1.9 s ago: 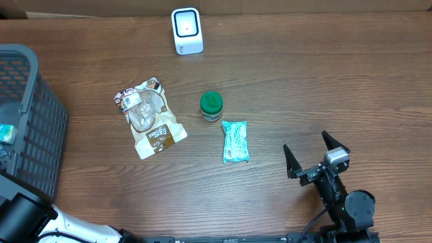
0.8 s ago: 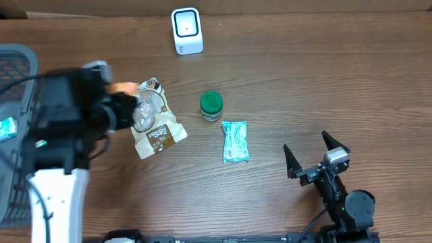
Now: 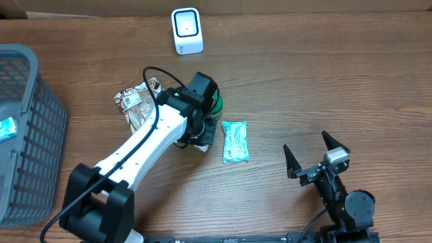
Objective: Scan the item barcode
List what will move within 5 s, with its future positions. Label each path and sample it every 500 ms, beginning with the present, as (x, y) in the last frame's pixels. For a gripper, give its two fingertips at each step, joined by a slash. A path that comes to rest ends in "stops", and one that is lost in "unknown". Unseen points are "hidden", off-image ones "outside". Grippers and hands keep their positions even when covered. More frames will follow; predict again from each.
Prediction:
orange tissue pack: (203, 142) (208, 152) stops
robot's left gripper: (201, 139)/(201, 139) (190, 133)/(211, 136) (170, 99)/(207, 102) (148, 83)/(186, 81) (76, 57)/(121, 43) outside outside outside outside outside outside

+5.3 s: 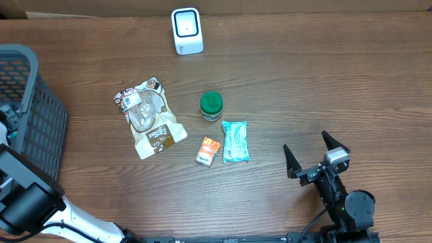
small teal tissue pack: (7, 131) hidden hidden (115, 99) hidden hidden hidden (191, 142) stops
robot's left gripper: outside/(9, 118) outside/(9, 126) outside (13, 100)/(13, 99) (163, 121)/(163, 121) (185, 136)/(186, 136) (181, 134)/(194, 134) (161, 94)/(185, 94) (76, 79)/(107, 71) (76, 79)/(113, 70) (76, 79)/(113, 70)
robot's right gripper: (287, 147)/(322, 134) (287, 147)/(322, 134) (287, 147)/(322, 134) (287, 147)/(321, 134) (287, 147)/(321, 134) (287, 147)/(322, 134) (287, 147)/(321, 134) (287, 147)/(322, 134) (287, 147)/(322, 134) (286, 148)/(319, 134) (282, 139)/(313, 125)

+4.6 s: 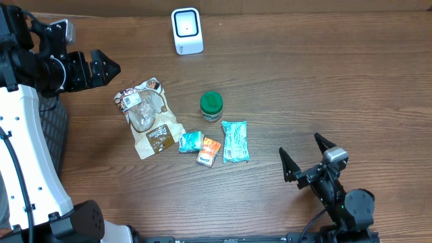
flat light teal wipes packet: (235, 141) (235, 141) (235, 141) (235, 141) (241, 142) (248, 140) (247, 140) (249, 127) (246, 96) (227, 63) hidden
robot's right gripper: (283, 151)/(314, 136) (279, 133)/(310, 123) (251, 118)/(258, 117) (217, 136)/(219, 136) (246, 122)/(249, 123) (268, 115)/(285, 113) (256, 133)/(262, 131) (256, 138)/(256, 138) (269, 93)/(269, 93) (247, 78)/(247, 78) outside

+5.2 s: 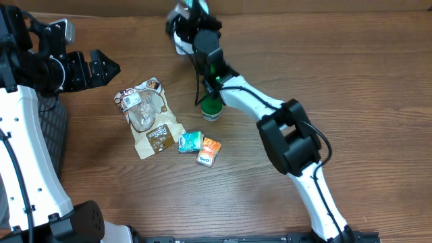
flat light teal wipes packet: (194, 7) (190, 13) (187, 18) hidden (295, 40) (322, 91) (326, 113) (330, 115) stops
robot's right gripper: (195, 5)/(195, 5) (190, 15)/(190, 15) (191, 15)/(191, 15) outside (321, 49)/(321, 49) (335, 98)/(335, 98) (341, 117)/(342, 119) (337, 118)/(352, 136) (329, 97)/(352, 111) (279, 96)/(302, 101) (236, 117)/(255, 118)

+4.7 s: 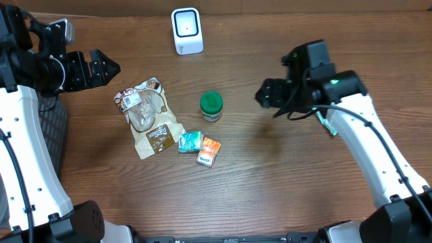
orange tissue pack: (208, 152) (208, 152) hidden (215, 153) (254, 132) (256, 123) (258, 114) (259, 111) (259, 111) hidden (267, 111)
robot's right gripper: (258, 101)/(281, 103) (223, 132)/(238, 133) (188, 165)/(202, 165) (213, 160)/(226, 162) (256, 130)/(268, 135) (233, 142)/(244, 143) (262, 129)/(273, 131) (260, 101)/(269, 102) (233, 96)/(240, 100) (245, 114)/(253, 118) (275, 101)/(284, 104)

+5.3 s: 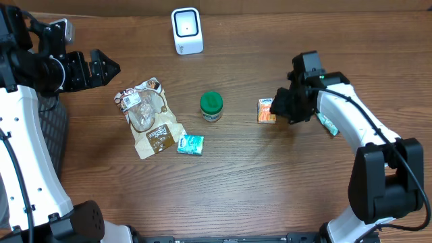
orange tissue pack: (267, 111) (266, 112) (265, 113) (264, 113) (245, 85) (236, 70) (232, 75) (221, 47) (205, 5) (193, 13) (186, 24)
robot's right gripper: (273, 113)/(282, 115) (271, 115)/(279, 117) (270, 118)/(274, 119) (270, 118)/(270, 119) (251, 89)/(251, 89) (243, 80)/(243, 80) (241, 84)/(241, 84) (243, 66)/(243, 66) (215, 7)/(215, 7) (199, 24)/(199, 24) (195, 26)/(195, 26)

